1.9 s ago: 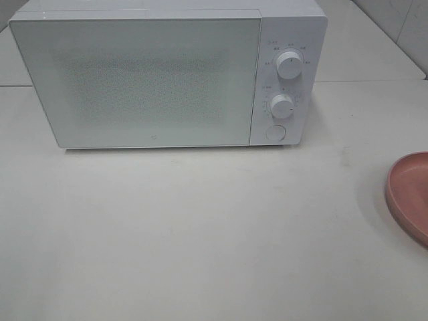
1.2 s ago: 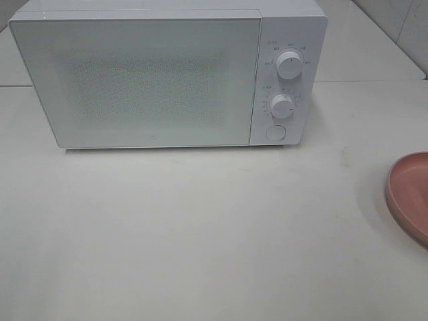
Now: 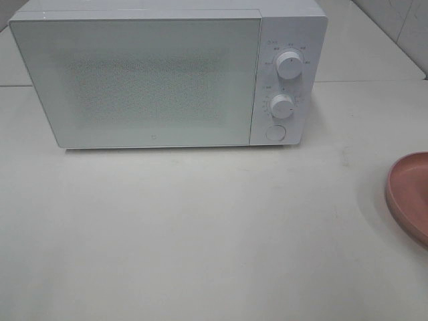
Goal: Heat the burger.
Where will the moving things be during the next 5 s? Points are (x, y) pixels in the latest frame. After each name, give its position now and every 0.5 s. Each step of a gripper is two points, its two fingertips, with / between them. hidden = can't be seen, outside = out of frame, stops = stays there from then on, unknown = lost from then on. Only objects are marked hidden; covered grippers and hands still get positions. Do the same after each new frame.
black robot gripper: outside outside (401, 87)/(405, 82) (377, 89)/(381, 84) (339, 108)/(343, 103) (301, 127)/(305, 122) (288, 135)/(292, 130) (298, 138)/(300, 134) (311, 147)/(311, 142) (308, 153)/(308, 147) (292, 147)/(292, 142)

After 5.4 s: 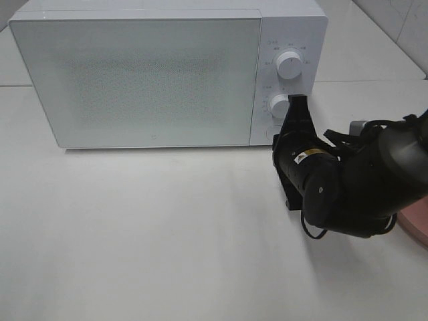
white microwave door: (140, 82) (140, 82) (140, 82) (140, 82) (141, 83) (132, 96) (109, 125) (92, 146) stops
black robot gripper: (279, 142)/(279, 137) (277, 138)/(277, 134) (275, 136)/(275, 132) (275, 135)/(275, 131) (274, 133)/(274, 129) (274, 133)/(274, 129) (274, 133)/(274, 129) (277, 137)/(277, 133) (286, 153)/(287, 148) (295, 169)/(298, 164) (329, 190)/(334, 187)

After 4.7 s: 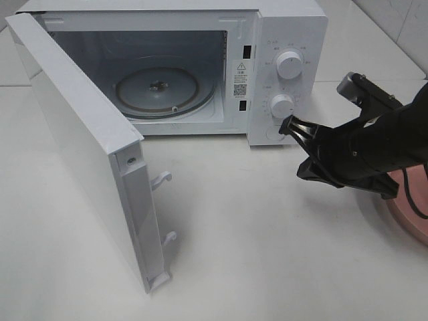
black robot gripper: (299, 175)/(302, 170) (349, 199)/(356, 198) (390, 197)/(425, 193) (368, 215)/(425, 206) (368, 223)/(427, 213) (364, 227)/(425, 217) (389, 223)/(407, 217) (399, 222)/(408, 217) (409, 222)/(417, 217) (419, 231)/(425, 226) (426, 238)/(427, 233)

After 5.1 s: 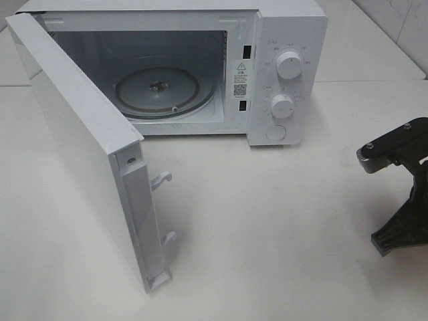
pink plate: hidden hidden (425, 195) (408, 202) (356, 198) (319, 180) (283, 161) (246, 143) (243, 149) (233, 152) (216, 153)
burger: hidden hidden hidden (423, 167) (368, 162) (327, 142) (285, 122) (243, 102) (233, 108) (220, 114) (204, 118)
black robot gripper: (427, 239)/(427, 234) (427, 244)/(427, 238) (427, 246)/(427, 238) (427, 249)/(427, 239) (391, 231)/(395, 221) (362, 214)/(365, 203) (333, 197)/(335, 186) (305, 179)/(305, 169) (296, 195)/(295, 186) (285, 197)/(285, 189) (272, 188)/(273, 179)

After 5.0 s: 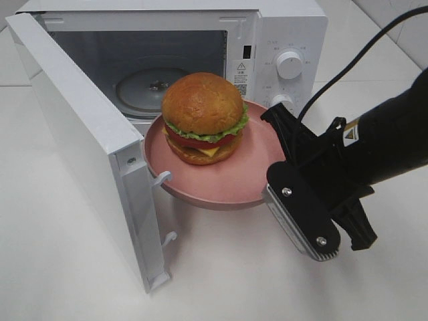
pink plate: (216, 153) (200, 142) (185, 132) (171, 121) (163, 112) (158, 100) (163, 96) (163, 92) (161, 90) stops
burger: (204, 118) (190, 108) (177, 98) (164, 89) (156, 86) (156, 70) (159, 67) (159, 65) (156, 64) stops
black robot gripper: (272, 188)/(273, 179) (250, 170)/(251, 161) (229, 153)/(230, 144) (209, 137)/(210, 129) (195, 127)/(196, 120) (187, 113)/(187, 106) (184, 112)/(184, 105) (181, 111)/(181, 103) (178, 111)/(178, 102) (175, 110)/(175, 101) (188, 138)/(185, 94)

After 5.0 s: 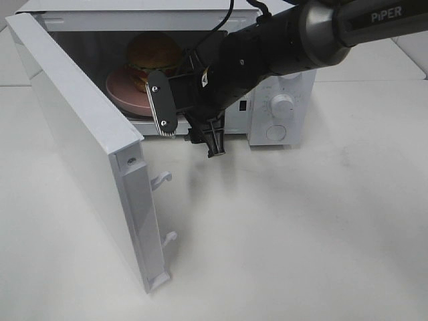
black robot gripper: (188, 138)/(185, 94) (208, 137)/(204, 84) (218, 134)/(226, 84) (243, 141)/(265, 90) (326, 147)/(348, 90) outside outside outside outside outside outside

